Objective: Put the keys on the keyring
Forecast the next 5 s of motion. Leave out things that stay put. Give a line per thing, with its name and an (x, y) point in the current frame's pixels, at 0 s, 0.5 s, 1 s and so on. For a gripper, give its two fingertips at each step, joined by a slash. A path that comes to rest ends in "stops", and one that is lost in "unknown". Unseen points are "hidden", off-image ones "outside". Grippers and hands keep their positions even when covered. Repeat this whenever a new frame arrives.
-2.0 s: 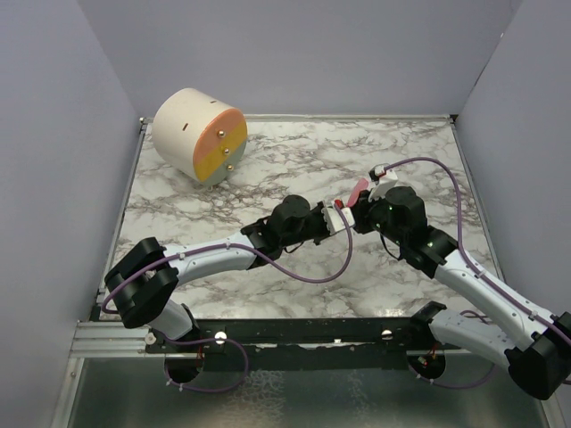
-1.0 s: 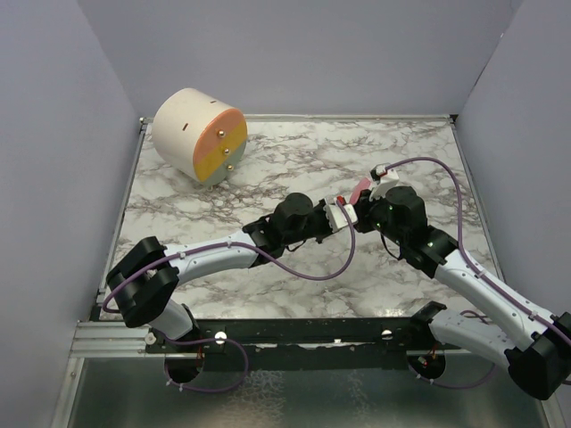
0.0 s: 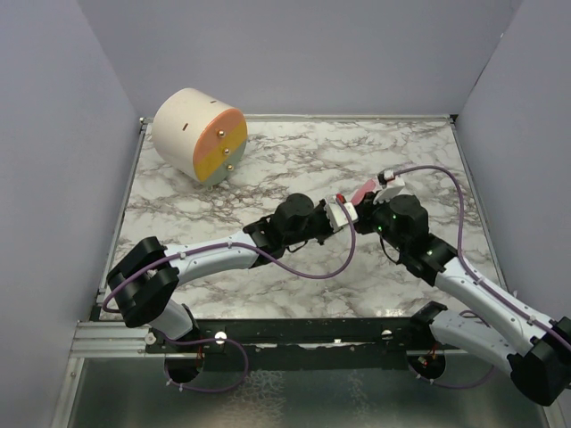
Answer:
keyring with pink strap: (362, 192) (369, 196) (374, 197) (376, 199) (377, 198) (371, 199) (371, 197) (373, 193) (374, 189) (376, 185) (376, 184)
green-headed key: hidden (346, 222) (347, 219) (347, 217) (347, 215) hidden hidden hidden (347, 202) stops
robot's left gripper: (347, 220)/(347, 220) (349, 218)/(349, 218) (350, 215)/(350, 215) (350, 209)/(350, 209) (351, 206)/(351, 206) (346, 204)/(346, 204) (346, 200)/(346, 200) (348, 198)/(348, 198) (351, 196)/(351, 196) (353, 194)/(353, 194) (351, 195)/(355, 200)
robot's right gripper: (345, 209)/(347, 208) (349, 207)/(351, 207) (351, 205)/(352, 205) (352, 202)/(353, 201) (352, 199)/(354, 198) (347, 202)/(349, 201) (346, 198)/(348, 198) (350, 193)/(351, 192) (352, 188)/(353, 187) (352, 183)/(354, 183) (352, 182)/(354, 181)

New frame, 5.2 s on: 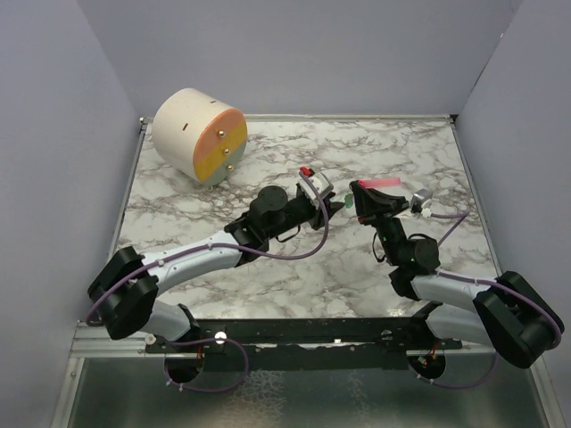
keyring with pink strap: (377, 184) (381, 192) (377, 194) (376, 195) (375, 196) (375, 196) (375, 196) (375, 197) (377, 197) (377, 198) (373, 199)
green-headed key: (349, 200) (352, 208) (348, 211) stops
robot's left gripper: (337, 195)/(344, 203) (327, 191)/(335, 201) (336, 192)/(343, 202) (341, 197)/(347, 207) (342, 193)/(348, 203) (343, 191)/(349, 201) (346, 192)/(351, 201) (350, 196)/(350, 196) stops
robot's right gripper: (353, 181)/(355, 180) (356, 190)/(358, 188) (353, 193)/(355, 192) (352, 194)/(353, 193) (350, 196)/(352, 194) (350, 197)/(351, 195) (349, 197)/(351, 196) (349, 198)/(351, 197) (352, 198)/(353, 196) (354, 197)/(357, 194) (354, 193)/(357, 189)

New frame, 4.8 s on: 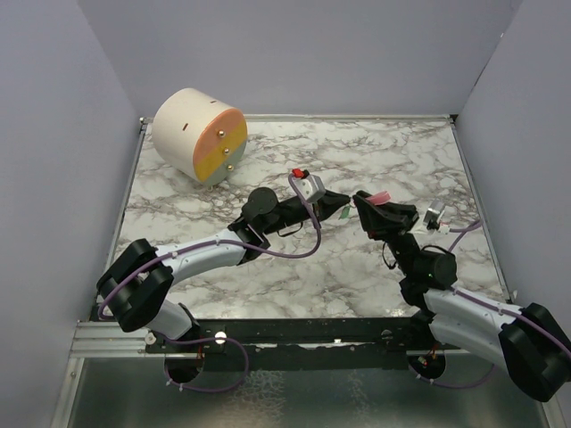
robot's left gripper: (350, 197)/(350, 197) (349, 193)/(349, 193) (348, 193)/(348, 193) (346, 196)/(346, 196) (345, 195)/(345, 195) (341, 186)/(344, 192) (329, 190)/(334, 198) (341, 197)/(346, 206) (348, 202)/(354, 213) (356, 203)/(356, 203) (355, 206)/(355, 206)
robot's right gripper: (355, 195)/(358, 191) (353, 191)/(357, 187) (347, 190)/(352, 187) (346, 192)/(348, 190) (347, 190)/(349, 190) (353, 192)/(355, 191) (361, 189)/(362, 188) (360, 184)/(361, 183) (358, 184)/(359, 183) (355, 183)/(356, 182) (347, 184)/(348, 183)

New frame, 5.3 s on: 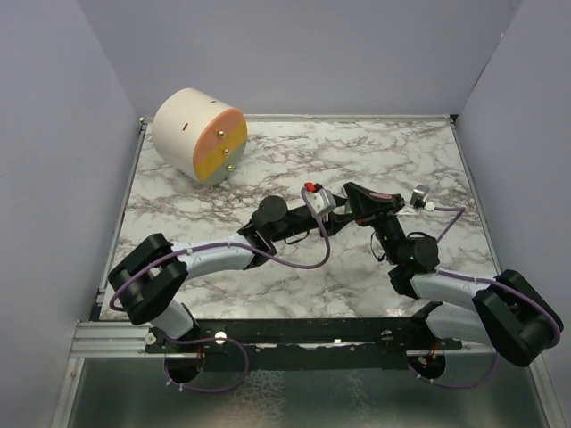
keyring with pink strap: (373, 195) (375, 197) (378, 199) (380, 201) (380, 202) (380, 202) (380, 202) (383, 202) (385, 202) (385, 202) (389, 205)
robot's left gripper: (354, 202)/(359, 215) (334, 202)/(342, 215) (330, 179)/(340, 193) (341, 188)/(348, 201) (344, 186)/(351, 199) (346, 187)/(353, 198) (349, 189)/(355, 199) (351, 185)/(356, 193) (352, 183)/(356, 189) (356, 188)/(356, 188) (353, 191)/(353, 191)
robot's right gripper: (346, 184)/(347, 183) (349, 184)/(350, 183) (353, 186)/(354, 184) (355, 187)/(356, 186) (354, 189)/(355, 188) (353, 190)/(354, 189) (353, 190)/(354, 189) (355, 190)/(357, 189) (357, 190)/(358, 188) (357, 190)/(359, 188) (362, 191)/(363, 189)

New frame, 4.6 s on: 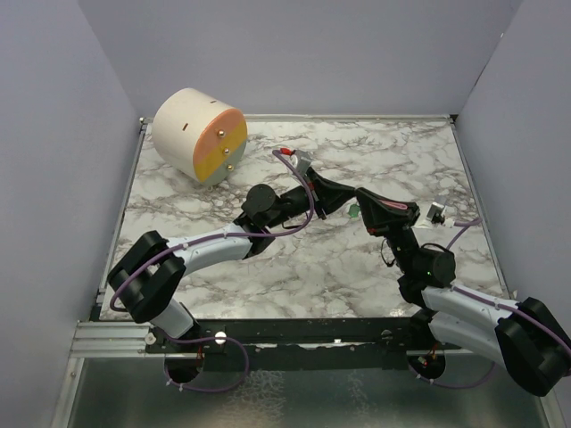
keyring with pink strap: (385, 202) (390, 206) (371, 199) (352, 192) (342, 193) (342, 195) (346, 197) (345, 202) (347, 207) (351, 212) (357, 214)
green-headed key: (354, 210) (356, 214) (347, 206) (339, 197) (335, 198) hidden hidden hidden hidden hidden hidden
robot's left gripper: (356, 188)/(356, 188) (353, 191)/(353, 191) (346, 175)/(346, 175) (334, 176)/(334, 176) (336, 180)/(336, 180) (338, 180)/(338, 180) (342, 187)/(342, 187) (343, 183)/(343, 183) (344, 183)/(344, 183) (344, 185)/(344, 185) (347, 188)/(347, 188)
robot's right gripper: (358, 190)/(359, 188) (364, 191)/(365, 189) (368, 189)/(374, 182) (368, 181)/(381, 176) (342, 191)/(362, 181) (330, 199)/(353, 186) (333, 196)/(348, 187) (340, 193)/(343, 191) (344, 194)/(347, 192) (348, 195)/(352, 193) (351, 196)/(354, 195)

